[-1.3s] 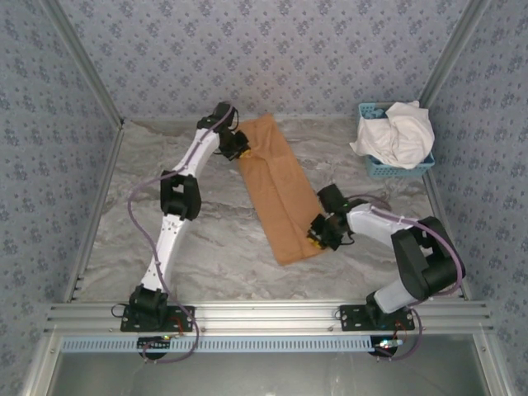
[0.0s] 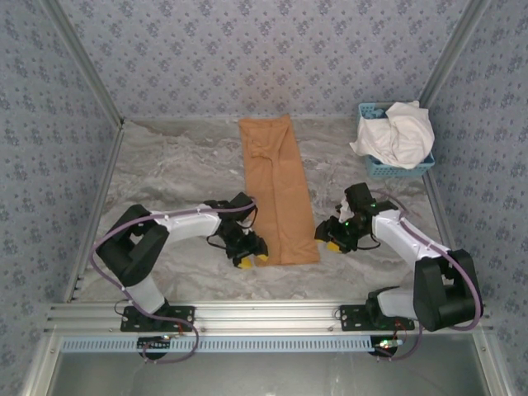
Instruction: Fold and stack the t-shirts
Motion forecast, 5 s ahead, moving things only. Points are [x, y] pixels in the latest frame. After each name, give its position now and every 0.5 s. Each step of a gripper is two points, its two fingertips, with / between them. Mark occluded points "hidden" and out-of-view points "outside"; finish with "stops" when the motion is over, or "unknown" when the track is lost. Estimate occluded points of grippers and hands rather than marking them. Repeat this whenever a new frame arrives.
orange t-shirt: [278, 194] [277, 194] [276, 195] [275, 197] [271, 201] [270, 187] [270, 180] [270, 177] [270, 177] [270, 179] [271, 182]
robot's left gripper: [253, 264]/[266, 258] [262, 259]/[262, 259] [259, 261]/[259, 261] [252, 268]/[252, 268] [248, 261]/[248, 261] [244, 214]/[244, 214] [241, 185]/[241, 185] [232, 188]/[242, 180] [235, 234]/[244, 226] [246, 220]/[246, 220] [239, 223]/[239, 223]
robot's right gripper: [315, 240]/[326, 247] [309, 253]/[320, 259] [309, 258]/[316, 262] [308, 261]/[309, 261] [300, 261]/[300, 261] [296, 221]/[296, 222] [292, 182]/[292, 183] [294, 169]/[302, 175] [296, 216]/[307, 223] [298, 219]/[300, 221] [294, 227]/[294, 227]

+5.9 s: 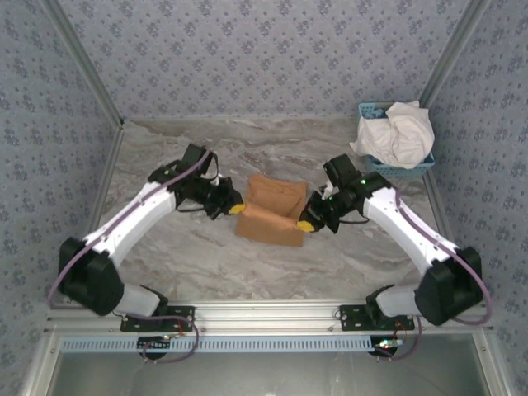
orange t-shirt: [272, 210] [279, 198] [282, 194] [273, 187] [257, 175] [229, 161] [165, 145] [158, 144] stops
robot's left gripper: [244, 204]/[244, 204] [260, 164]/[265, 159] [248, 187]/[257, 178] [286, 215]/[292, 203] [293, 212]/[294, 206] [238, 180]/[238, 178] [172, 162]/[172, 160] [163, 170]/[170, 153] [127, 177]/[148, 156] [124, 219]/[151, 205] [139, 197]/[166, 190]
robot's right gripper: [298, 226]/[298, 226] [306, 184]/[306, 185] [312, 155]/[319, 165] [319, 183]/[326, 192] [323, 190]/[330, 198] [324, 194]/[331, 203] [322, 195]/[329, 204] [311, 173]/[319, 180] [336, 173]/[353, 190] [355, 207]/[384, 214] [357, 195]/[385, 199]

